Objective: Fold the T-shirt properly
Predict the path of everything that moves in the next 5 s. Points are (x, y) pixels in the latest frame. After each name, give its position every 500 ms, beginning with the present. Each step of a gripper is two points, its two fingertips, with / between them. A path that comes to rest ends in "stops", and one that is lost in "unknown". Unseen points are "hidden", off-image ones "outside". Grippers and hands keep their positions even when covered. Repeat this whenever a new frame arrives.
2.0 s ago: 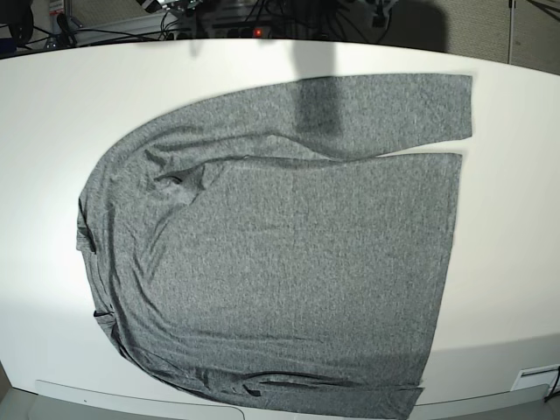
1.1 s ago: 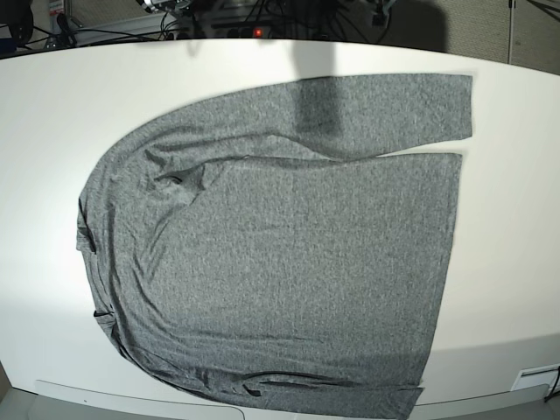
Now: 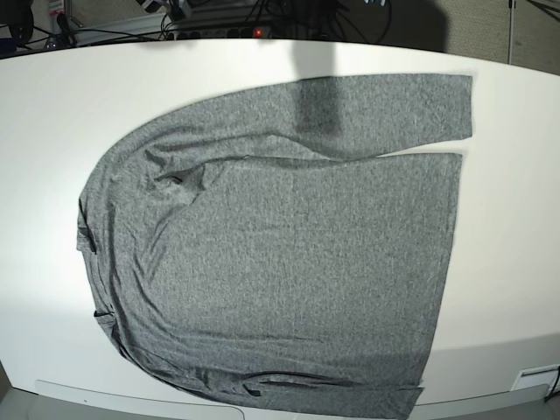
robot's left gripper: outside outside (423, 12)/outside (432, 76)/(420, 56) (437, 89)/(428, 67) (435, 91)/(428, 74) (428, 77)/(428, 76) (421, 76)/(421, 75) (421, 75)/(421, 74) (421, 75)/(421, 74) (416, 80)/(416, 79)
robot's right gripper: outside outside (114, 7)/(113, 8) (88, 54)/(86, 55) (84, 62)/(82, 63) (84, 62)/(83, 63) (97, 54)/(75, 78) (131, 82)/(121, 110) (141, 113)/(133, 138) (138, 117)/(136, 125) (122, 137)/(122, 138)

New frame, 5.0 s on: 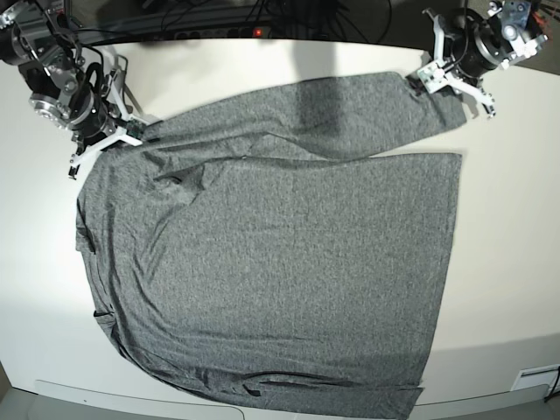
grey long-sleeved T-shirt: (279, 242) (273, 270) (273, 276) stops
robot's left gripper: (416, 80)/(416, 79) (436, 162)/(435, 161) (454, 192)/(453, 191) (433, 203)/(433, 203) (445, 215)/(431, 200) (457, 197)/(445, 177) (427, 143)/(418, 122) (434, 162)/(425, 143) (421, 142)/(421, 141) (407, 142)/(407, 141) (407, 142)/(406, 141)
robot's right gripper: (122, 137)/(122, 138) (111, 173)/(110, 174) (124, 213)/(123, 214) (117, 231)/(117, 231) (121, 237)/(104, 250) (104, 229)/(88, 246) (124, 181)/(111, 201) (122, 178)/(109, 198) (127, 172)/(115, 193) (135, 156)/(126, 177) (116, 178)/(107, 198)

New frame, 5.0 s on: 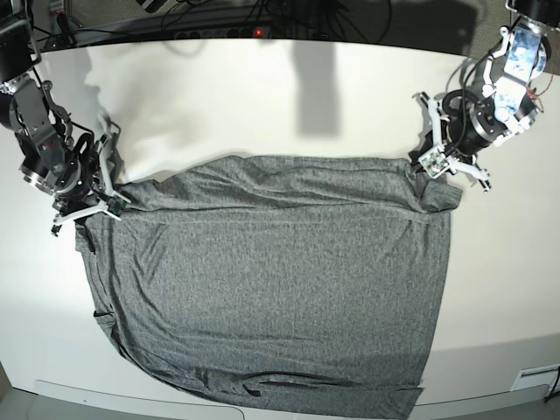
grey long-sleeved T-shirt: (273, 279) (273, 279) (266, 269) (272, 286) (277, 303) stops
robot's left gripper: (407, 142)/(406, 141) (407, 142)/(406, 141) (418, 146)/(417, 146) (449, 204)/(448, 203) (473, 241)/(473, 241) (472, 247)/(471, 247) (470, 247)/(469, 247) (454, 241)/(453, 241) (454, 237)/(453, 236) stops
robot's right gripper: (116, 178)/(107, 198) (109, 182)/(109, 183) (80, 188)/(80, 188) (103, 224)/(102, 224) (95, 247)/(95, 247) (99, 256)/(99, 256) (110, 268)/(94, 278) (143, 234)/(133, 252) (143, 231)/(133, 249) (153, 201)/(145, 220) (159, 204)/(152, 223)

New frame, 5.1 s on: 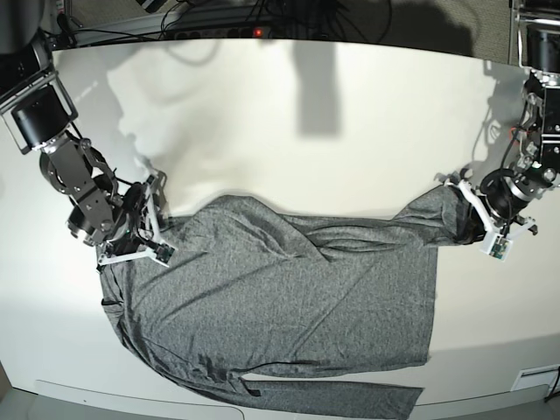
grey long-sleeved T-shirt: (277, 304) (277, 303) (278, 304) (280, 308) (282, 317) (281, 316) (277, 312) (277, 312) (277, 311) (276, 308) (276, 306)
robot's left gripper: (453, 235)/(452, 235) (454, 233)/(454, 233) (454, 233)/(454, 233) (455, 240)/(454, 239) (469, 278)/(468, 278) (470, 262)/(469, 261) (481, 253)/(464, 246) (408, 262)/(408, 261) (420, 242)/(420, 242) (446, 219)/(446, 219) (424, 239)/(424, 239)
robot's right gripper: (161, 205)/(155, 220) (149, 222)/(149, 223) (145, 252)/(144, 253) (130, 252)/(129, 253) (123, 265)/(122, 266) (122, 266)/(121, 267) (113, 291)/(99, 299) (107, 294)/(106, 295) (135, 279)/(134, 279) (135, 247)/(135, 247) (135, 236)/(134, 236)

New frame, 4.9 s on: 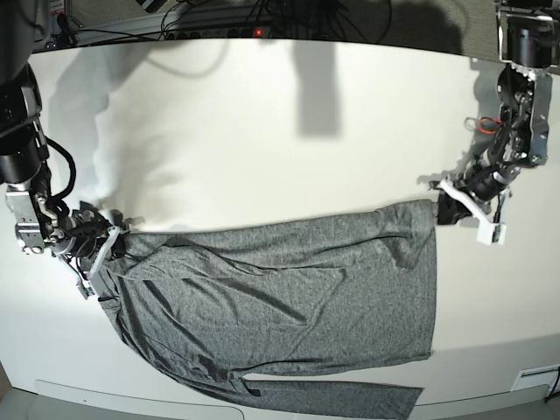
grey long-sleeved T-shirt: (276, 306) (276, 306) (278, 293) (272, 270) (261, 260) (262, 255) (270, 230) (278, 200) (276, 184) (270, 181) (270, 181)
robot's left gripper: (433, 221)/(433, 221) (391, 227)/(391, 227) (425, 200)/(425, 200) (438, 162)/(438, 162) (424, 189)/(424, 189) (381, 205)/(381, 205) (401, 146)/(400, 146) (404, 86)/(404, 86) (427, 87)/(426, 87) (435, 96)/(435, 96) (486, 166)/(486, 166)
robot's right gripper: (135, 236)/(134, 237) (135, 236)/(134, 236) (131, 224)/(130, 224) (124, 170)/(123, 170) (114, 147)/(114, 148) (113, 145)/(113, 146) (125, 127)/(124, 127) (126, 98)/(126, 99) (119, 82)/(118, 82) (88, 115)/(88, 115) (95, 172)/(78, 182)

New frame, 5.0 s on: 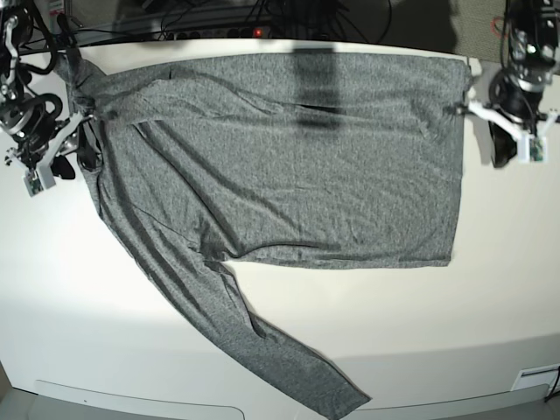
robot's left gripper: (486, 166)/(486, 166) (474, 251)/(459, 248) (467, 257)/(455, 258) (442, 253)/(431, 254) (420, 247)/(418, 247) (427, 252)/(426, 252) (427, 252)/(426, 252) (427, 250)/(426, 250) stops
robot's right gripper: (95, 172)/(78, 182) (96, 187)/(80, 195) (96, 185)/(80, 193) (96, 188)/(79, 196) (95, 193)/(78, 201) (90, 224)/(73, 231) (126, 279)/(107, 285) (168, 304)/(149, 309) (161, 280)/(141, 286) (159, 270)/(140, 275) (148, 272)/(146, 272)

